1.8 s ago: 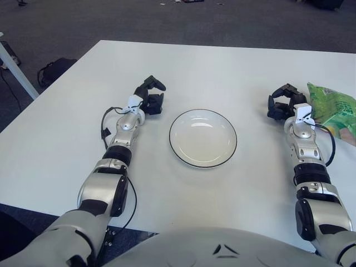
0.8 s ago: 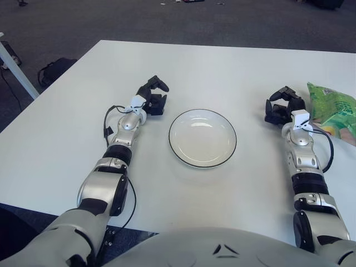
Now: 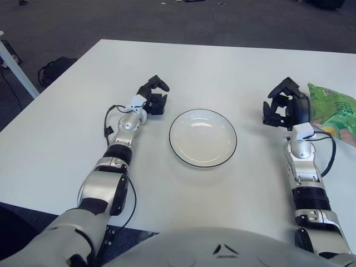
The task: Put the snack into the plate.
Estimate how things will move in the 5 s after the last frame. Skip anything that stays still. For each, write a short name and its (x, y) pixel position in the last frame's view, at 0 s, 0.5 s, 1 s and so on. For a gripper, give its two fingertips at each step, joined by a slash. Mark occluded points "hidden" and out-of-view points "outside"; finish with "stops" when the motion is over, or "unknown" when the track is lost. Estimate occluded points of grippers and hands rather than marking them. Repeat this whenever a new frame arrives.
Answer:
green snack bag: (339, 113) (339, 113) (339, 113) (339, 113) (338, 112) (336, 112) (334, 111) (320, 105) (304, 101) (283, 102) (274, 103)
left gripper: (166, 95)/(169, 91) (162, 93)/(164, 90) (157, 92)/(160, 89) (155, 91)/(159, 89) stops
right gripper: (265, 102)/(269, 97) (276, 107)/(283, 101) (296, 110)/(309, 101) (324, 111)/(342, 101) (335, 113)/(355, 100) (333, 114)/(355, 97) (332, 116)/(354, 95) (315, 114)/(329, 93) (299, 112)/(305, 91) (286, 115)/(284, 93) (279, 116)/(273, 95)

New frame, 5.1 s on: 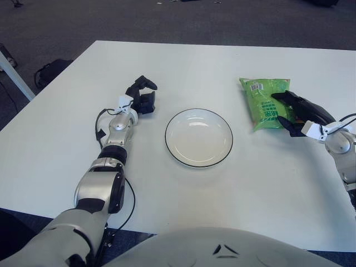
green snack bag: (273, 103) (265, 103) (261, 102) (265, 102) (270, 102) (274, 101) (275, 100) (277, 99) stops
left gripper: (154, 92)/(157, 89) (154, 92)/(157, 89) (155, 91)/(157, 88) (156, 91)/(158, 88) (157, 91)/(159, 88) (158, 91)/(160, 88) (159, 91)/(161, 88) (159, 91)/(161, 88) stops
right gripper: (278, 116)/(271, 95) (270, 116)/(264, 94) (265, 116)/(260, 94) (272, 118)/(268, 96) (278, 120)/(275, 97) (284, 121)/(282, 98) (285, 117)/(284, 94) (286, 113)/(286, 90) (286, 107)/(288, 84) (283, 93)/(287, 73) (281, 80)/(285, 61)

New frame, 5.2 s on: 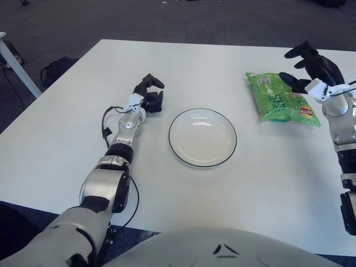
green snack bag: (279, 98) (279, 98) (279, 98) (278, 99) (277, 99) (278, 100) (280, 103) (282, 103) (283, 104) stops
right gripper: (280, 74)/(285, 56) (269, 81)/(270, 61) (263, 80)/(263, 60) (260, 85)/(257, 67) (256, 93)/(250, 79) (256, 93)/(249, 83) (256, 94)/(252, 85) (256, 97)/(253, 86) (257, 101)/(254, 85) (257, 101)/(256, 78) (257, 98)/(258, 71)

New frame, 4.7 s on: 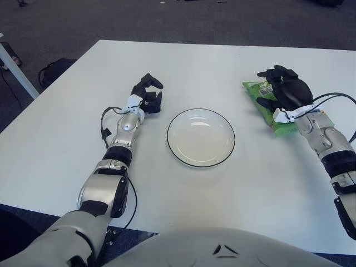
green snack bag: (284, 105) (284, 105) (284, 105) (284, 105) (284, 105) (284, 106) (284, 106) (283, 106) (278, 103) (274, 101) (275, 99)
right gripper: (256, 100)/(257, 75) (258, 97)/(259, 68) (263, 97)/(269, 70) (269, 96)/(279, 72) (275, 95)/(289, 75) (273, 101)/(283, 83) (273, 103)/(278, 88) (277, 98)/(277, 88) (275, 99)/(269, 87) (275, 104)/(264, 87) (279, 107)/(267, 85)

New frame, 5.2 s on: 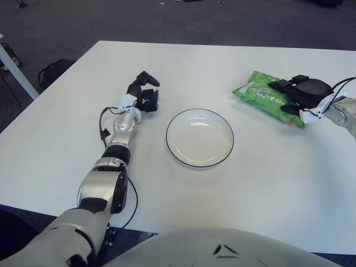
green snack bag: (276, 97) (277, 98) (278, 98) (278, 98) (278, 98) (278, 98) (278, 98) (278, 97) (276, 95) (279, 93) (280, 91)
right gripper: (281, 108)/(268, 84) (284, 104)/(272, 76) (287, 100)/(277, 69) (289, 91)/(284, 50) (283, 91)/(286, 49) (278, 96)/(285, 60) (272, 100)/(281, 70) (268, 100)/(278, 77) (263, 100)/(273, 83) (266, 98)/(276, 83) (268, 97)/(278, 81)

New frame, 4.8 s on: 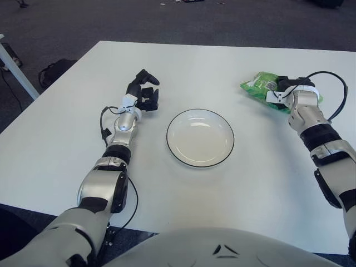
green snack bag: (280, 92) (279, 90) (273, 89) (249, 80) (227, 82) (211, 101) (205, 115) (207, 123) stops
right gripper: (268, 97)/(278, 82) (268, 97)/(279, 80) (264, 96)/(270, 75) (245, 92)/(245, 64) (229, 95)/(223, 64) (219, 111)/(205, 82) (215, 126)/(195, 100) (218, 140)/(190, 110) (219, 145)/(185, 105) (227, 136)/(199, 91) (238, 119)/(224, 71)

